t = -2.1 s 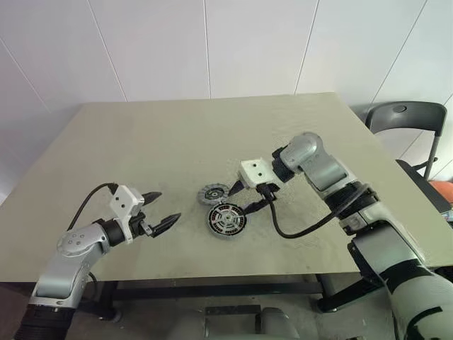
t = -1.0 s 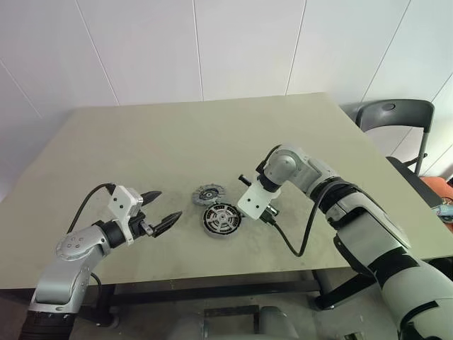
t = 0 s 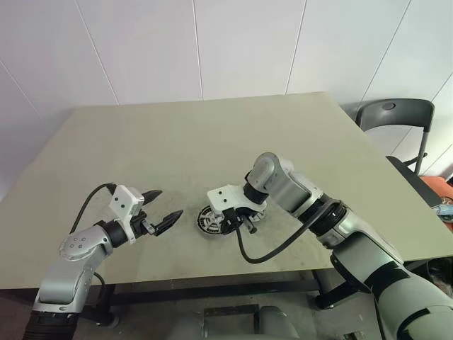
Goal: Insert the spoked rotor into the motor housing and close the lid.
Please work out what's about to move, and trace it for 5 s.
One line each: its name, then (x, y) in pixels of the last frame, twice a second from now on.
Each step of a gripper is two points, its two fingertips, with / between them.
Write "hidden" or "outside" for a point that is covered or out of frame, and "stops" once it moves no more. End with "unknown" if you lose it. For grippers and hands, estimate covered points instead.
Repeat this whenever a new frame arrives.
grey round lid: (249, 210) (250, 210) (251, 209) (252, 209) (250, 203) (247, 198) (244, 194) (235, 198) (226, 214) (220, 230) (220, 231)
right gripper: (220, 213)/(223, 232) (233, 216)/(236, 230) (246, 216)/(251, 224) (256, 219)/(263, 222) (254, 215)/(260, 218) (252, 211)/(256, 214) (249, 207)/(251, 210) (245, 206)/(244, 211) (242, 210)/(239, 224) (232, 204)/(232, 237) (221, 197)/(224, 229)

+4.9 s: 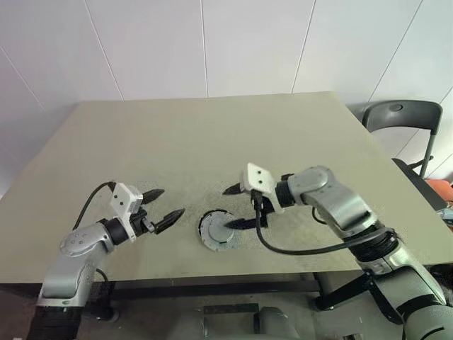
grey round lid: (220, 231) (219, 230) (217, 229) (216, 225) (216, 221) stops
left gripper: (165, 191)/(185, 209) (173, 220)/(186, 246) (164, 217)/(177, 244) (165, 216)/(177, 244) (165, 216)/(178, 243) (166, 215)/(179, 243) (167, 215)/(180, 242) stops
right gripper: (222, 193)/(224, 225) (216, 211)/(224, 242) (212, 215)/(218, 241) (211, 211)/(216, 236) (211, 207)/(214, 232) stops

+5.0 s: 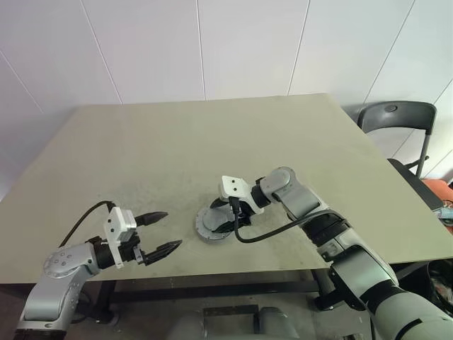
left gripper: (168, 213)/(183, 241) (173, 215)/(182, 229) (196, 204)/(197, 205) (201, 210)/(202, 212) (202, 214)/(203, 216) (203, 216)/(204, 218) (205, 217)/(205, 219) (204, 216)/(204, 219) (201, 214)/(201, 216) (192, 209)/(192, 212) (177, 202)/(177, 208)
right gripper: (210, 207)/(212, 232) (210, 208)/(212, 232) (209, 208)/(212, 232) (208, 208)/(211, 232) (210, 202)/(211, 229) (224, 197)/(225, 214) (232, 211)/(239, 215) (226, 214)/(237, 221) (225, 216)/(234, 222) (224, 217)/(230, 222) (223, 215)/(230, 220)

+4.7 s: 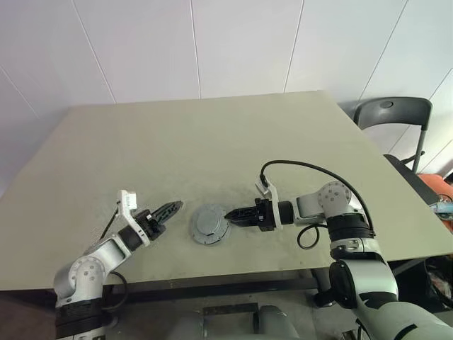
grey round lid: (210, 223) (209, 220) (207, 212) (201, 205) (196, 208) (196, 210) (191, 209) (164, 194) (127, 178) (131, 188) (134, 191)
motor housing with spoked rotor: (210, 226) (209, 223) (207, 215) (201, 209) (196, 211) (196, 213) (191, 211) (164, 198) (128, 183) (132, 192) (134, 195)
left gripper: (182, 201)/(182, 205) (174, 203)/(172, 210) (173, 206)/(172, 217) (182, 204)/(181, 219) (189, 200)/(184, 216) (191, 201)/(186, 216) (186, 199)/(181, 213) (157, 187)/(156, 200) (120, 172)/(123, 186) (122, 180)/(127, 193) (121, 183)/(138, 197)
right gripper: (224, 217)/(230, 222) (223, 214)/(230, 219) (222, 205)/(228, 212) (217, 198)/(223, 205) (212, 198)/(219, 205) (211, 199)/(219, 206) (216, 201)/(225, 208) (223, 195)/(229, 208) (224, 180)/(221, 208) stops

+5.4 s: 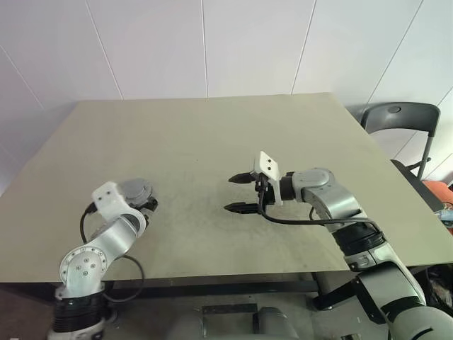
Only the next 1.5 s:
left gripper: (117, 186)/(150, 198) (133, 187)/(163, 201) (152, 189)/(176, 203) (167, 190)/(185, 205)
right gripper: (228, 180)/(224, 208) (240, 179)/(234, 205) (251, 180)/(245, 205) (260, 180)/(253, 205)

